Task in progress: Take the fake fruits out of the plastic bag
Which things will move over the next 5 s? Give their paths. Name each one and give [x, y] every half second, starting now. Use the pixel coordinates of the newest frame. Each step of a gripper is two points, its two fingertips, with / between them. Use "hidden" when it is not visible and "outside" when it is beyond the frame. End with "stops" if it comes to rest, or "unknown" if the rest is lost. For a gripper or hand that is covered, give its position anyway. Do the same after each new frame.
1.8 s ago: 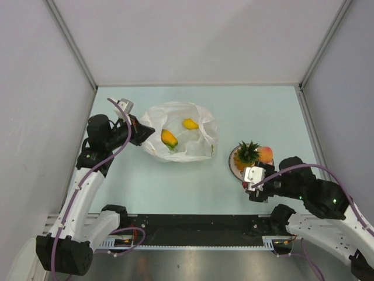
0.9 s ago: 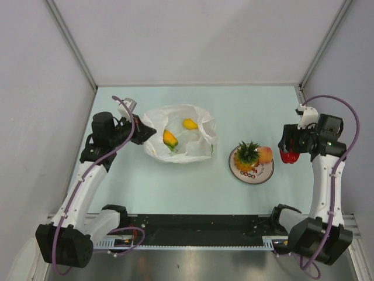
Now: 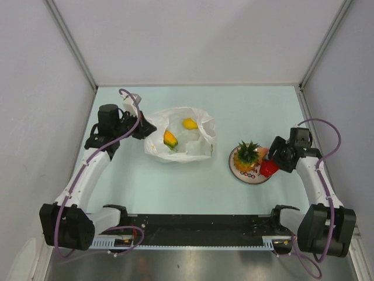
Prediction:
red bell pepper: [269, 167] [266, 167] [264, 168] [263, 169] [261, 164] [262, 164] [262, 163] [262, 162] [262, 162] hidden hidden
peach: [262, 155] [260, 150] [260, 150] [259, 150] [258, 146] [257, 145] [258, 145] [258, 145] hidden hidden hidden
robot's left gripper: [156, 128]/[156, 128] [156, 127]/[156, 127] [156, 126]/[156, 126] [156, 127]/[156, 127] [155, 127]/[155, 127] [155, 126]/[155, 126] [154, 127]/[154, 127] [151, 127]/[151, 127] [150, 134]/[150, 134] [151, 148]/[151, 148] [163, 151]/[163, 151]
robot's right gripper: [265, 159]/[278, 166] [262, 159]/[274, 167] [260, 157]/[276, 168] [260, 160]/[276, 171] [261, 163]/[267, 168] [260, 159]/[269, 167] [265, 126]/[280, 137] [186, 117]/[194, 108] [175, 137]/[181, 135] [178, 129]/[196, 126] [183, 129]/[200, 128]

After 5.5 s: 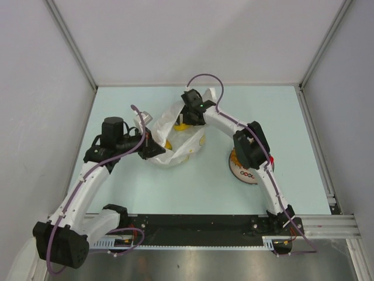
white plastic bag: [181, 131] [180, 132] [180, 133] [180, 134] [179, 134] [178, 134] [185, 139] [187, 144] stops
yellow mango: [182, 126] [182, 127] [181, 128] [181, 129] [181, 130] [182, 132] [180, 140] [182, 149] stops
orange-green papaya: [166, 144] [166, 144] [166, 144] [165, 144] [165, 144] [165, 144] [170, 147] [171, 150] [171, 150] [170, 149] [168, 146]
robot's right gripper: [177, 125]/[194, 124] [180, 131]/[186, 130] [178, 133]/[187, 130] [174, 126]/[191, 122] [174, 127]/[185, 121] [174, 129]/[184, 123] [177, 134]/[184, 128] [181, 159]/[189, 146] [176, 156]/[184, 141] [181, 160]/[193, 150] [181, 147]/[184, 143]

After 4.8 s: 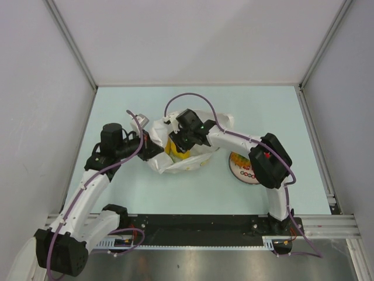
white plastic bag: [187, 142] [186, 141] [185, 139] [185, 136] stops
yellow mango: [181, 151] [179, 148] [177, 144] [177, 141] [178, 138] [185, 134] [221, 173] [255, 181] [266, 170] [268, 164] [269, 160]
robot's left gripper: [164, 149]/[164, 149] [164, 148]/[164, 148] [164, 148]/[164, 148] [164, 149]/[164, 149] [163, 148]/[163, 148] [165, 139]/[165, 139] stops
robot's right gripper: [179, 150]/[184, 145] [177, 150]/[185, 138] [175, 148]/[186, 138] [175, 137]/[188, 132] [173, 139]/[183, 135] [182, 138]/[188, 129] [227, 181]/[226, 165] [264, 191]/[262, 176] [274, 169]/[284, 160] [263, 148]/[277, 148] [266, 152]/[278, 157]

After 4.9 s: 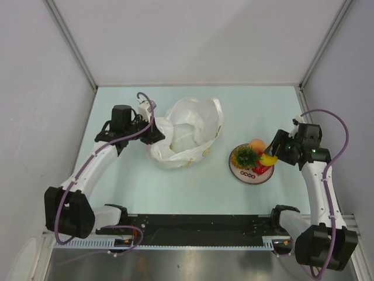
white plastic bag: [186, 135] [185, 135] [185, 134] [184, 134] [184, 134] [184, 134] [184, 134] [184, 134] [180, 133] [177, 144] [171, 157]
red bell pepper: [262, 165] [259, 165] [260, 165] [262, 165] [260, 165] [256, 162] [252, 165] stops
toy pineapple: [244, 157] [241, 168] [242, 169] [244, 171] [242, 170] [240, 168] [237, 171] stops
peach: [257, 146] [255, 148] [253, 148] [251, 149] [250, 148] [247, 146] [244, 149] [244, 149] [244, 149] hidden [244, 149]
yellow mango: [269, 159] [267, 165] [272, 162] [276, 159] [277, 163] [271, 165] [266, 163] stops
orange-green papaya: [167, 145] [167, 145] hidden hidden hidden hidden hidden [167, 144] [167, 142] [164, 146] [161, 152]
robot's left gripper: [165, 137]/[165, 137] [164, 131]/[164, 131] [167, 128]/[167, 128] [169, 125]/[169, 125] [169, 125]/[169, 125] [170, 125]/[170, 125] [170, 125]/[170, 125] [171, 125]/[171, 125] [164, 124]/[164, 124] [139, 140]/[139, 140] [124, 168]/[124, 168]
robot's right gripper: [266, 152]/[278, 157] [264, 158]/[276, 164] [263, 152]/[275, 158] [271, 152]/[284, 153] [270, 162]/[282, 160] [264, 163]/[275, 161] [266, 163]/[283, 161] [250, 149]/[265, 138] [188, 135]/[193, 126] [176, 173]/[180, 164] [157, 154]/[168, 142]

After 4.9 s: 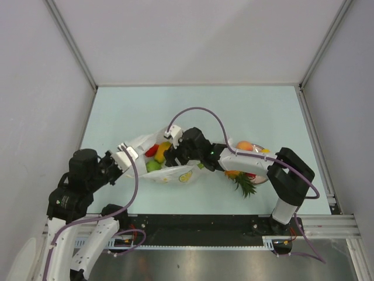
white plastic bag: [171, 158] [171, 153] [171, 151] [172, 150] [173, 149] [173, 146] stops
toy pineapple: [237, 171] [237, 171] [237, 171] [237, 171] [237, 171] [237, 171] [237, 171] [237, 171] [236, 171] [229, 175] [217, 185]
orange-green papaya: [162, 152] [156, 153] [157, 153] [162, 150] [172, 137] [234, 134] [262, 144] [262, 159] [263, 173] hidden [261, 177]
robot's left gripper: [124, 161]/[124, 161] [125, 170]/[125, 170] [125, 170]/[125, 170] [128, 166]/[128, 166] [145, 151]/[145, 151] [152, 139]/[152, 139] [153, 139]/[153, 139] [153, 139]/[153, 139] [155, 141]/[155, 141] stops
robot's right gripper: [166, 164]/[175, 151] [155, 145]/[168, 132] [152, 149]/[167, 139] [160, 150]/[169, 144] [168, 142]/[173, 133] [252, 128]/[261, 121] [263, 148]/[271, 143] [263, 164]/[271, 156] [267, 181]/[268, 170] [266, 186]/[265, 174] [264, 187]/[263, 176]

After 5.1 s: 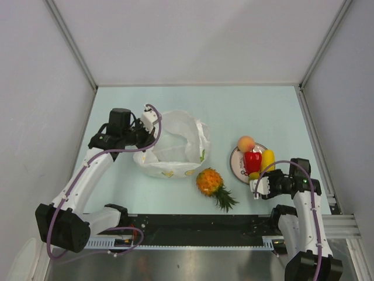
robot's left gripper: [156, 141]/[156, 141] [157, 141]/[157, 141] [158, 141]/[158, 141] [170, 90]/[183, 113] [234, 181]/[228, 202] [242, 204]/[239, 214] [234, 190]/[233, 197] [229, 190]/[228, 198] [234, 191]/[233, 200] [234, 194]/[234, 198] [236, 195]/[236, 195]
robot's right gripper: [264, 186]/[263, 175] [265, 187]/[263, 169] [259, 176]/[259, 154] [257, 140]/[274, 128] [283, 121]/[304, 126] [309, 125]/[323, 139] [304, 126]/[318, 140] [307, 124]/[319, 139] stops

